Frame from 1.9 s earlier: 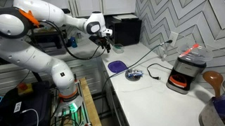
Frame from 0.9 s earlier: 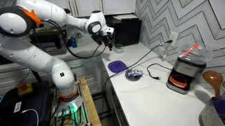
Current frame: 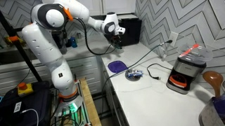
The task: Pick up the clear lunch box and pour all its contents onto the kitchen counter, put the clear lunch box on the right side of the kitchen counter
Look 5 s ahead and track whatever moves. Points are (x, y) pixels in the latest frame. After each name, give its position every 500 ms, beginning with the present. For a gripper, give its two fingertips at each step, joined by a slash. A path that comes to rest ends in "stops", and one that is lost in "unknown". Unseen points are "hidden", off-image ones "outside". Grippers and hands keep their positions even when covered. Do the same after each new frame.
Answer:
clear lunch box: (118, 49) (118, 49) (118, 49) (118, 49) (118, 49) (120, 45) (125, 46) (128, 48) (140, 53) (152, 56) (155, 53)
green packet: (118, 47) (118, 47) (118, 47) (118, 47) (118, 47) hidden (125, 45) (128, 46) (141, 51) (153, 55) (154, 53)
gripper: (121, 49)/(117, 45) (121, 49)/(117, 45) (122, 49)/(118, 46) (123, 51)/(120, 48) (123, 52)/(122, 51) (123, 49)/(123, 49) (127, 50)/(127, 49) (129, 52)/(129, 51) (139, 55)/(139, 54) (152, 61)/(152, 60) (154, 51)/(154, 51)

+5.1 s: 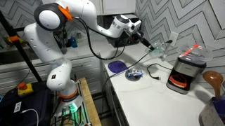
clear lunch box: (155, 51) (155, 54) (156, 55) (156, 56) (151, 64) (145, 74) (140, 85) (148, 93) (165, 100) (169, 108) (180, 107)
green packet: (154, 53) (149, 59) (145, 65) (143, 69) (143, 69) (143, 69) (143, 69) hidden hidden hidden hidden
gripper: (154, 50)/(154, 50) (154, 51)/(154, 51) (154, 47)/(154, 47) (156, 47)/(156, 47) (153, 52)/(153, 52) (142, 75)/(142, 75) (136, 80)/(136, 80) (144, 95)/(144, 95) (157, 104)/(157, 103) (161, 114)/(161, 113) (173, 112)/(174, 111)

